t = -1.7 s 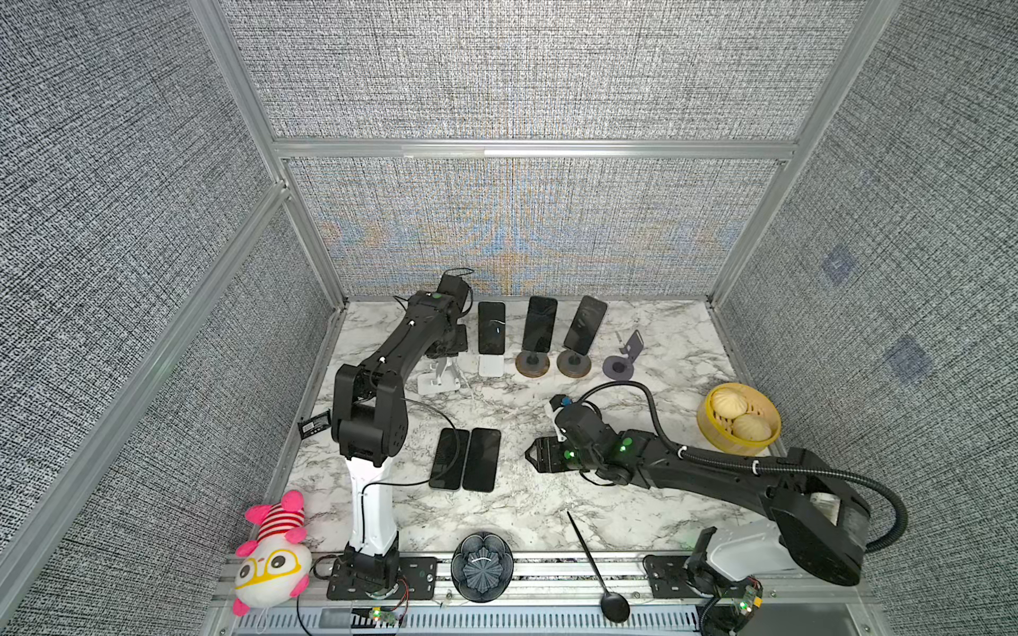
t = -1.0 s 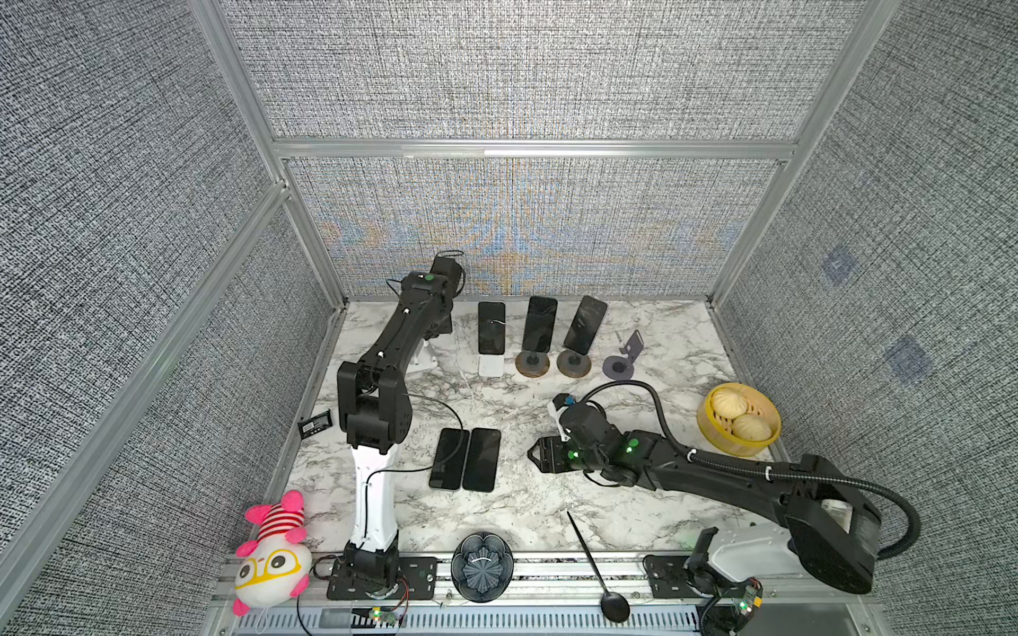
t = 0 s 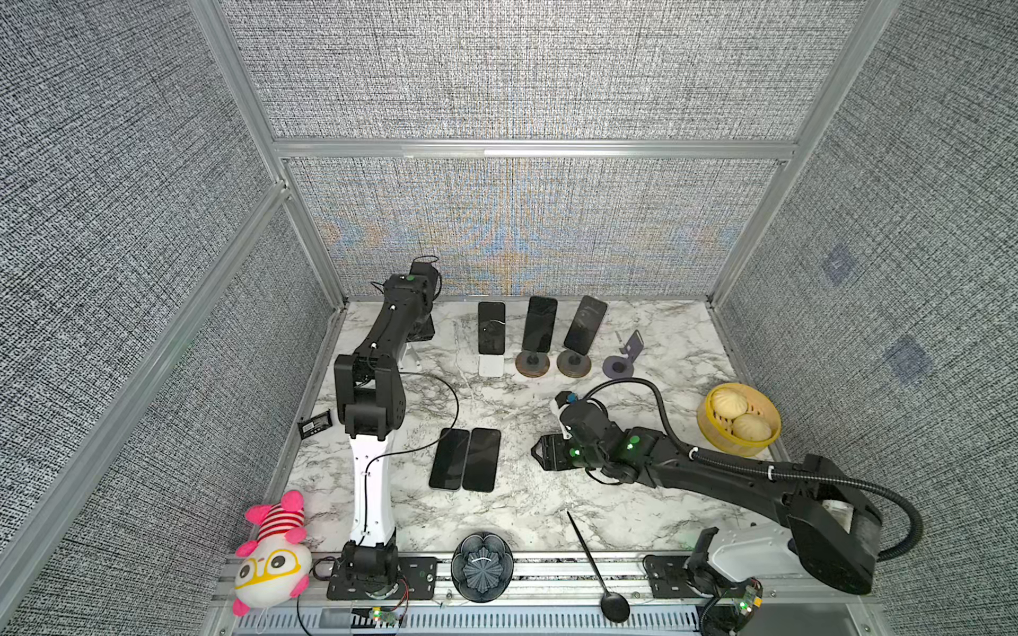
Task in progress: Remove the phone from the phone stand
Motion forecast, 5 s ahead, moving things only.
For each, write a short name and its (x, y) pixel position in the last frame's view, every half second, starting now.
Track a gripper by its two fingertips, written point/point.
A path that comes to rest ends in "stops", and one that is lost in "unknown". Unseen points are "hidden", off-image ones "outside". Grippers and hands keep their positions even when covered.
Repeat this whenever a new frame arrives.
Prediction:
black smartphone: (491, 328) (491, 328) (491, 328) (491, 328) (491, 328) (491, 328) (491, 328) (490, 328) (486, 323) (484, 327) (495, 364)
robot's left gripper: (395, 341)/(415, 339) (390, 316)/(430, 315) (457, 310)/(496, 311) (478, 315)/(515, 317) (474, 315)/(510, 317) (475, 321)/(509, 322) (476, 326)/(506, 327) (478, 327)/(504, 328) (473, 321)/(500, 321) (468, 321)/(496, 321) (480, 355)/(510, 357)
robot's right gripper: (532, 451)/(556, 449) (533, 435)/(554, 434) (530, 430)/(550, 431) (534, 431)/(554, 432) (535, 432)/(555, 433) (536, 433)/(556, 434) (537, 433)/(557, 434) (537, 433)/(557, 434) (537, 433)/(557, 434) (539, 431)/(559, 432) (558, 437)/(579, 439)

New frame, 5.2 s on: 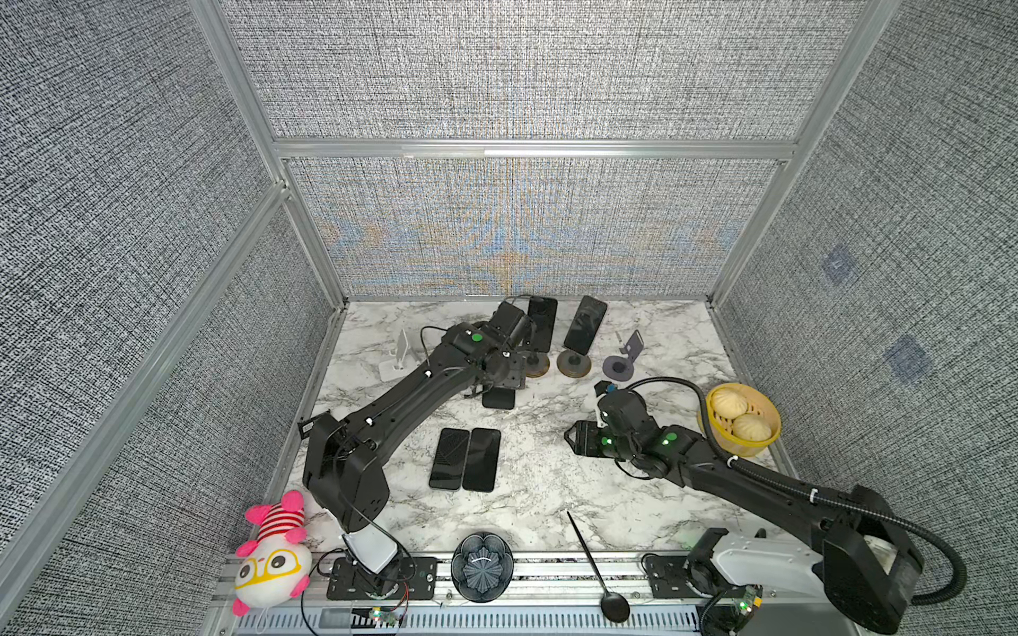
black smartphone: (501, 382) (519, 431) (527, 452) (522, 458) stops
robot's left gripper: (485, 373)/(516, 375) (504, 421)/(535, 426) (512, 446)/(542, 451) (509, 454)/(539, 459) (504, 459)/(533, 464) (504, 459)/(533, 465) (504, 459)/(533, 465) (501, 458)/(535, 465) (508, 432)/(541, 437) (471, 418)/(505, 418) (462, 413)/(495, 411)
robot's right gripper: (564, 436)/(585, 438) (577, 436)/(599, 438) (596, 434)/(618, 438) (600, 437)/(623, 441) (598, 439)/(621, 443) (597, 439)/(619, 444) (596, 442)/(618, 446) (596, 442)/(618, 446) (589, 458)/(609, 461) (542, 459)/(554, 459) (532, 453)/(538, 453)

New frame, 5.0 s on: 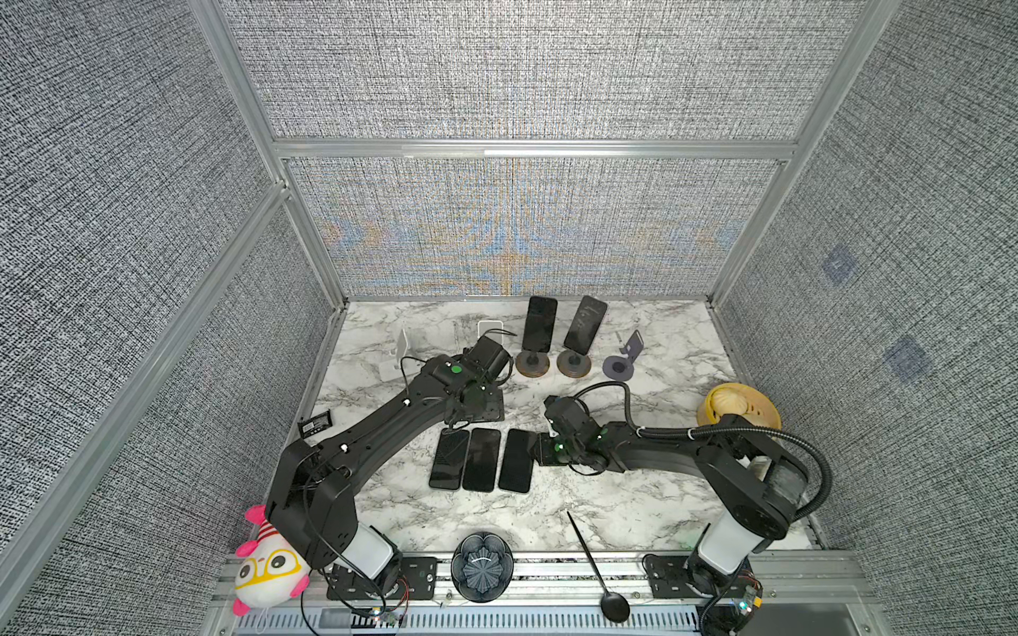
robot's left gripper: (462, 413)/(495, 411) (464, 411)/(496, 409) (499, 394)/(517, 389) (487, 390)/(515, 382) (468, 410)/(505, 401) stops
robot's right gripper: (531, 453)/(537, 453) (522, 454)/(528, 454) (557, 415)/(572, 416) (542, 355)/(581, 357) (527, 330)/(564, 333) (524, 327)/(560, 330) stops

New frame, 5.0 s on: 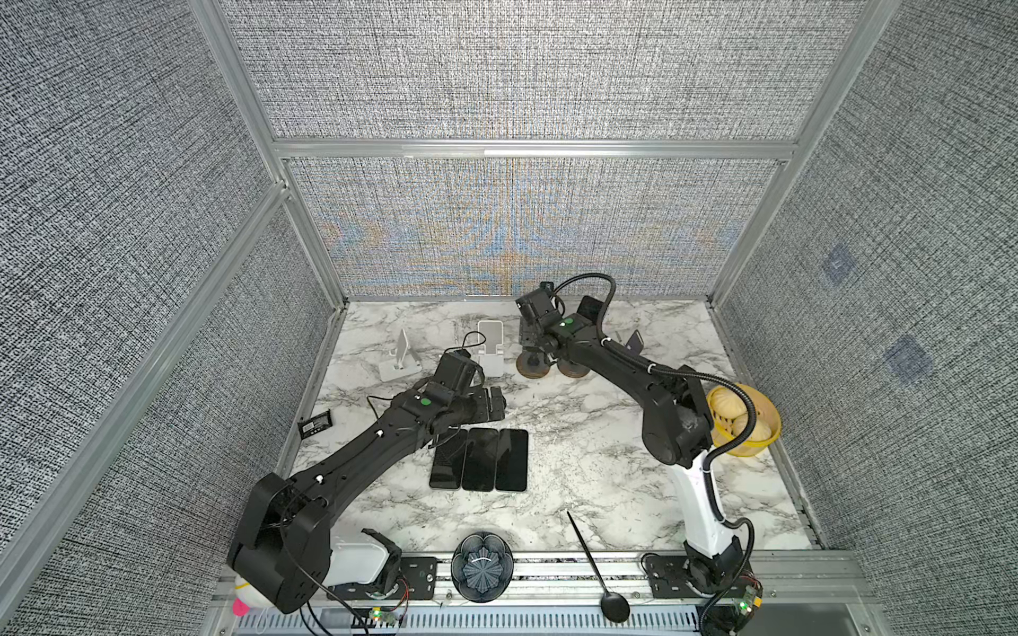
black smartphone: (542, 324) (549, 331) (557, 368) (564, 431) (555, 451) (549, 461) stops
robot's right gripper: (528, 327)/(554, 328) (533, 330)/(559, 331) (545, 371)/(572, 370) (550, 433)/(578, 434) (540, 453)/(568, 454) (533, 464)/(561, 466) stops

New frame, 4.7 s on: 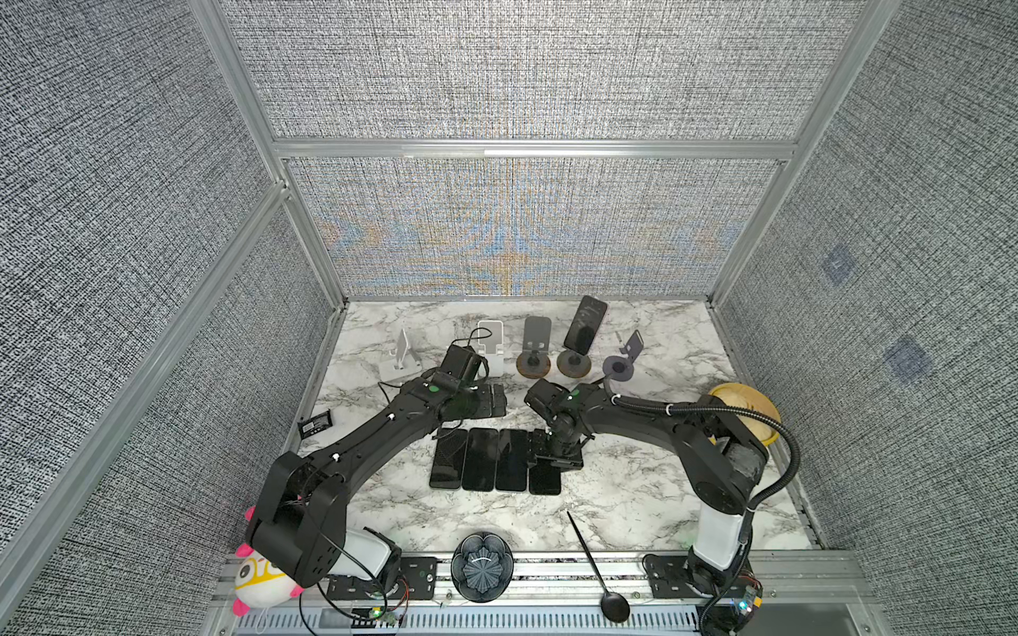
robot's right gripper: (529, 465)/(559, 469) (531, 453)/(562, 456) (562, 406)/(595, 408) (577, 365)/(614, 371) (570, 326)/(606, 337) (569, 315)/(603, 329) (571, 313)/(605, 326) stops

